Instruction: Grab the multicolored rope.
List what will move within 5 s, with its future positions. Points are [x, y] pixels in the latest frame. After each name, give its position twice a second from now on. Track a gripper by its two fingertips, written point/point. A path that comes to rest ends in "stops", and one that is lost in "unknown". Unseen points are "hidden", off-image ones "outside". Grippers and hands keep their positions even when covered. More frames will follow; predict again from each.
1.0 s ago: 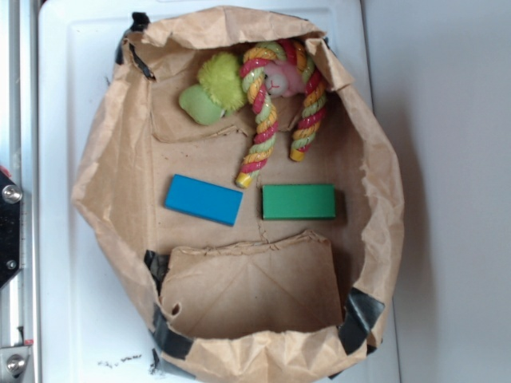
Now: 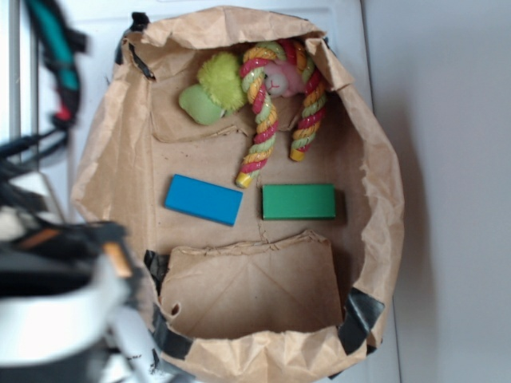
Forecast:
robot gripper: outside outside outside [246, 166]/[292, 236] [258, 149]/[306, 212] [270, 120]/[315, 172] [272, 122]/[319, 173] [278, 127]/[327, 175] [266, 140]/[318, 186] [271, 144]/[327, 177] [287, 148]/[345, 168]

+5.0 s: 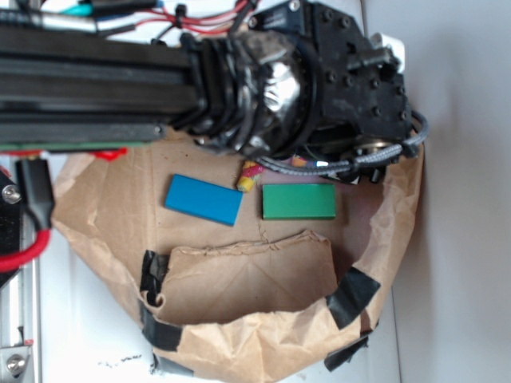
multicolored rope: [283, 106] [281, 105] [280, 104] [279, 103] [279, 102] [279, 103] [269, 101] [266, 96] [260, 100] [239, 101] [224, 111]
robot gripper: [287, 148]/[345, 168] [281, 146]/[337, 164] [277, 143]/[326, 159] [275, 141]/[314, 153] [274, 140]/[306, 149] [273, 141]/[300, 148] [258, 138]/[284, 145] [273, 128]/[304, 136] [252, 124]/[283, 132] [194, 119]/[224, 129] [150, 120]/[175, 139]

